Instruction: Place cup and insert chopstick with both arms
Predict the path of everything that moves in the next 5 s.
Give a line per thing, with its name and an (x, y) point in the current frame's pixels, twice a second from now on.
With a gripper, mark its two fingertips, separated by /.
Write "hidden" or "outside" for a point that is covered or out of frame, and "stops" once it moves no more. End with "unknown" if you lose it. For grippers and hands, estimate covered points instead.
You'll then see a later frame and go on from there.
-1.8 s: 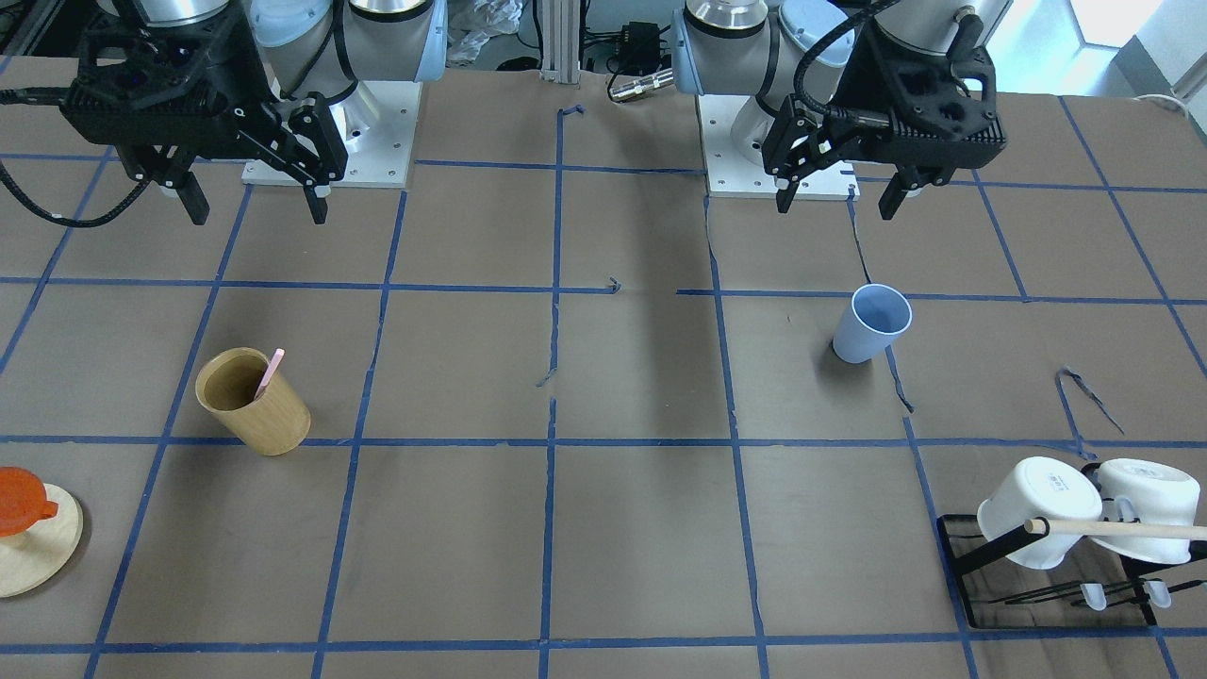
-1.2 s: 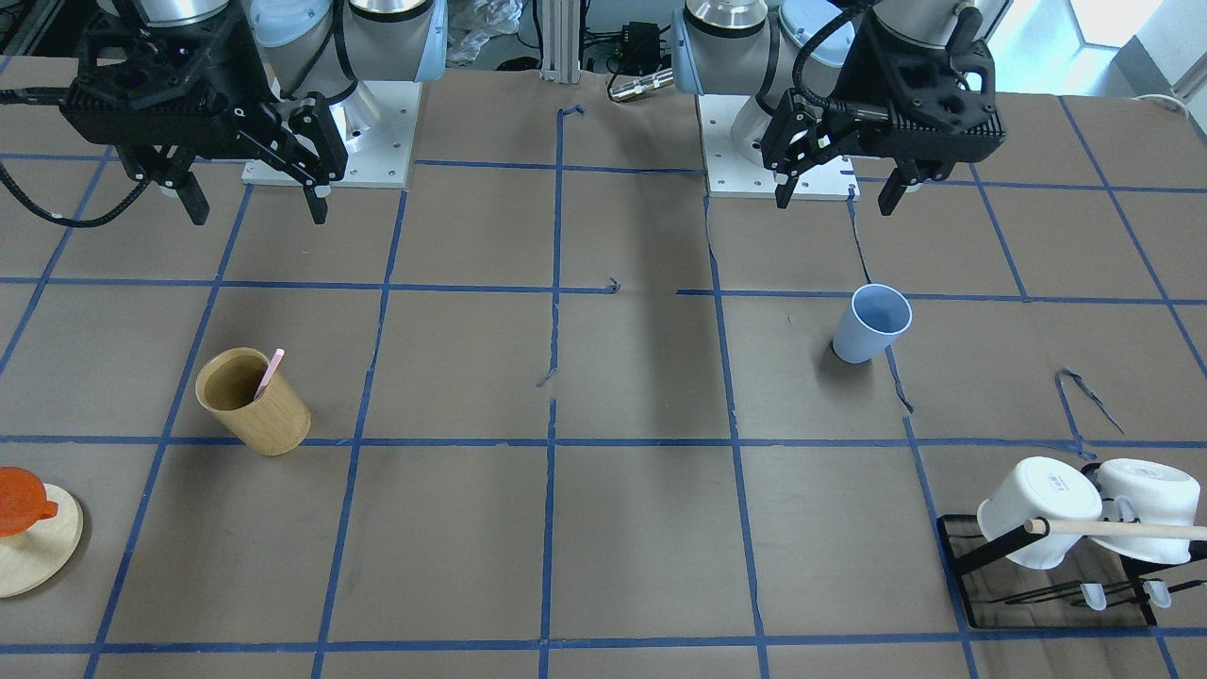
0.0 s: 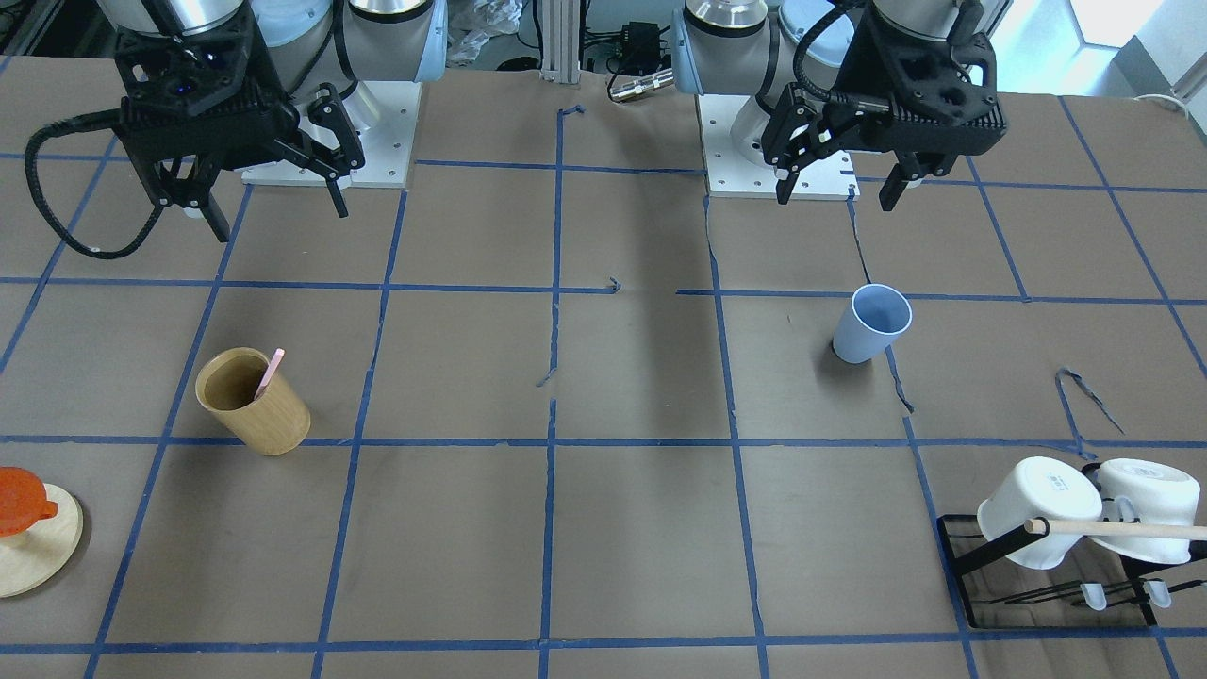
light blue cup: (869, 324) (869, 324) (869, 324) (869, 324) (869, 324) (870, 326) (872, 328) (873, 330) (873, 349) (810, 381) (713, 406)
robot's left gripper: (878, 205)/(784, 200) (877, 204)/(784, 199) (876, 205)/(783, 200) (848, 239)/(768, 234) (864, 273)/(795, 268) (886, 297)/(822, 291) (867, 309)/(825, 305) (850, 313)/(847, 312) (862, 329)/(859, 329) (801, 362)/(798, 362) (666, 402)/(663, 403)
robot's right gripper: (337, 214)/(230, 235) (328, 259)/(231, 296) (313, 334)/(245, 400) (318, 323)/(272, 393) (306, 311)/(273, 384) (308, 311)/(286, 385) (296, 316)/(277, 391) (293, 324)/(289, 397) (287, 344)/(290, 390) (284, 353)/(286, 391) (281, 362)/(282, 385)

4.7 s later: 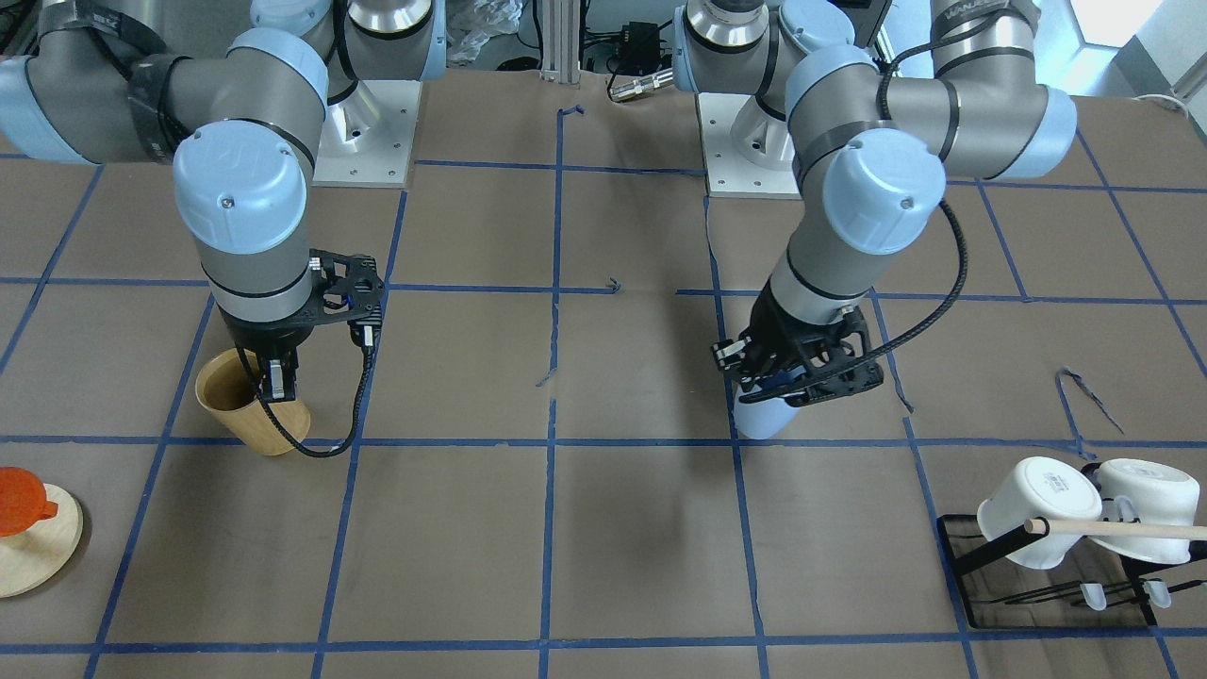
light blue cup: (768, 398) (669, 412) (571, 425) (546, 429) stops
pink chopstick: hidden hidden hidden (255, 385) (275, 362) (306, 328) (336, 294) (399, 318) (465, 349) (532, 380) (540, 395)
robot's left gripper: (752, 381)/(749, 382) (593, 405)/(589, 406) (530, 413)/(527, 413) (537, 414)/(509, 418) (610, 371)/(527, 381) (743, 248)/(652, 247) (854, 211)/(759, 205) (873, 248)/(776, 243) (868, 235)/(774, 230) (862, 214)/(770, 213) (858, 211)/(767, 211)
robot's right gripper: (283, 360)/(284, 388) (280, 364)/(281, 382) (279, 364)/(280, 380) (273, 368)/(273, 375) (255, 358)/(254, 366) (234, 325)/(231, 332) (318, 257)/(312, 264) (462, 282)/(454, 288) (534, 328)/(526, 334) (543, 355)/(536, 360) (539, 371)/(532, 376)

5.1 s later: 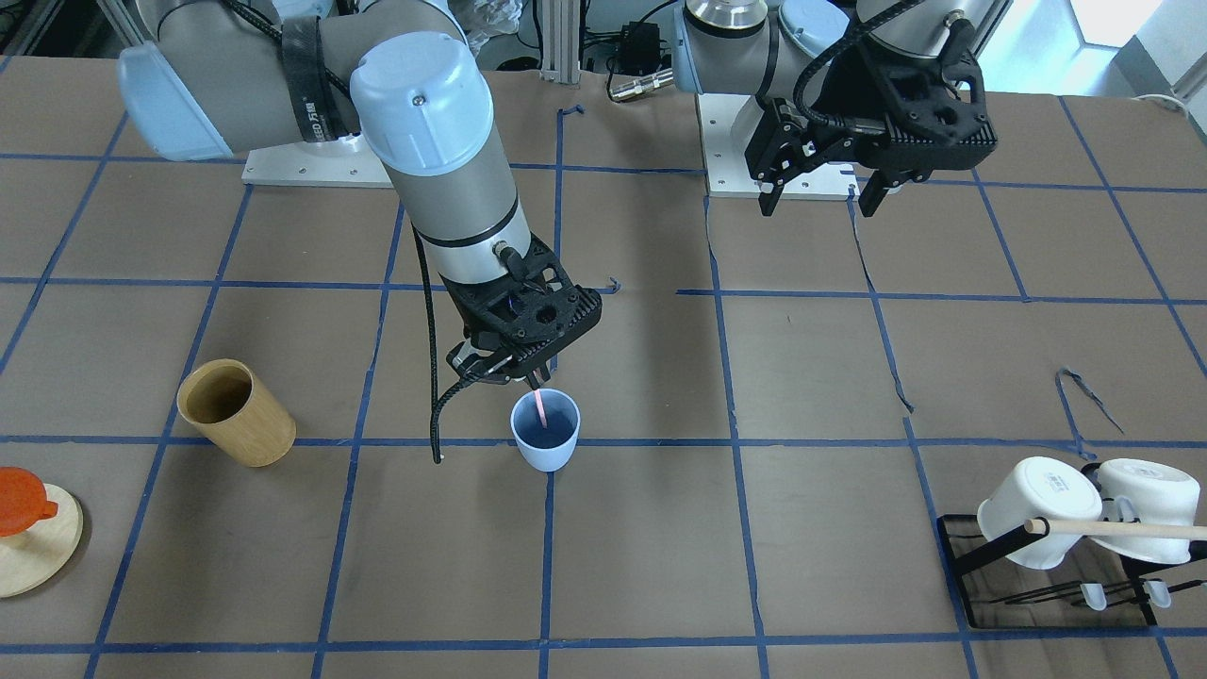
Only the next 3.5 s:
pink chopstick: (539, 398) (537, 413) (534, 429) (532, 444) stops
robot's right gripper: (538, 372)/(530, 377) (555, 352)/(512, 382) (457, 320)/(378, 358) (340, 251)/(253, 279) (335, 200)/(243, 215) (329, 203)/(229, 212) (325, 210)/(219, 218) (324, 209)/(215, 217)

